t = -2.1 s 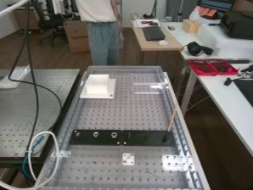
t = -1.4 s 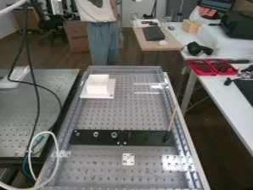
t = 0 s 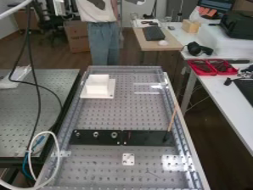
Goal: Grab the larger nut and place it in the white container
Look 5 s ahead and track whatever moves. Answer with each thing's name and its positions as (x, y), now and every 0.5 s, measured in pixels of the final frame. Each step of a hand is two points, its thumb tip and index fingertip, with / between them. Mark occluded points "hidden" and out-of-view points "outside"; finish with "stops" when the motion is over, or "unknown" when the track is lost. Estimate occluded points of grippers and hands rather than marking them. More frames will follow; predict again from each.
five-fingered robot hand: (103, 8)/(142, 3) (125, 24)/(146, 13) (125, 45)/(140, 32) (112, 78)/(126, 66) (102, 109)/(116, 98) (99, 136)/(113, 126) (100, 147)/(111, 140) (101, 150)/(111, 142) (103, 147)/(111, 140) (103, 144)/(109, 138) (101, 145)/(106, 141)
human hand, black glove on the left: outside outside outside outside (94, 7)/(97, 12) (94, 15)/(97, 20) (94, 19)/(97, 25) (94, 20)/(96, 25) (94, 20)/(96, 26) stops

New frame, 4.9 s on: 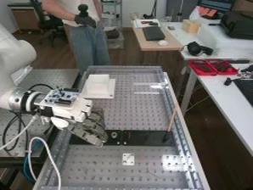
five-fingered robot hand: (101, 145)/(106, 141) (102, 145)/(106, 140) (100, 148)/(105, 142) (99, 153)/(103, 146) (99, 155)/(103, 148) (98, 156)/(102, 149) stops
human hand, black glove on the left: (94, 22)/(95, 27) (94, 22)/(95, 28) (93, 24)/(94, 30) (93, 27)/(94, 32) (94, 28)/(95, 33) stops

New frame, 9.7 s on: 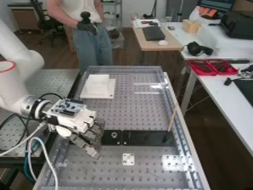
five-fingered robot hand: (99, 159)/(100, 149) (99, 159)/(100, 148) (100, 160)/(100, 148) (101, 156)/(101, 144) (105, 146)/(103, 136) (108, 125)/(107, 115) (108, 105)/(110, 98) (107, 85)/(114, 80) (106, 76)/(114, 71) (107, 77)/(115, 73) (109, 78)/(115, 75)
human hand, black glove on the left: (94, 28)/(96, 35) (95, 28)/(96, 34) (95, 27)/(96, 34) (95, 26)/(96, 32) (96, 21)/(96, 26) (95, 14)/(97, 19) (96, 12)/(97, 17) (96, 11)/(97, 15) stops

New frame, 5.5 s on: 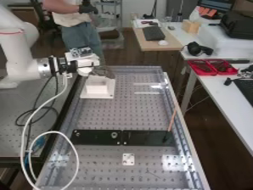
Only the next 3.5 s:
five-fingered robot hand: (112, 78)/(114, 76) (112, 77)/(121, 68) (113, 76)/(128, 61) (113, 75)/(135, 54) (135, 72)/(156, 52) (138, 76)/(159, 57) (139, 78)/(160, 59) (139, 80)/(159, 62)
human hand, bare on the right: outside outside outside (146, 33)/(153, 33) (144, 32)/(151, 33) (144, 32)/(151, 33) (140, 32)/(146, 33) (129, 32)/(133, 35)

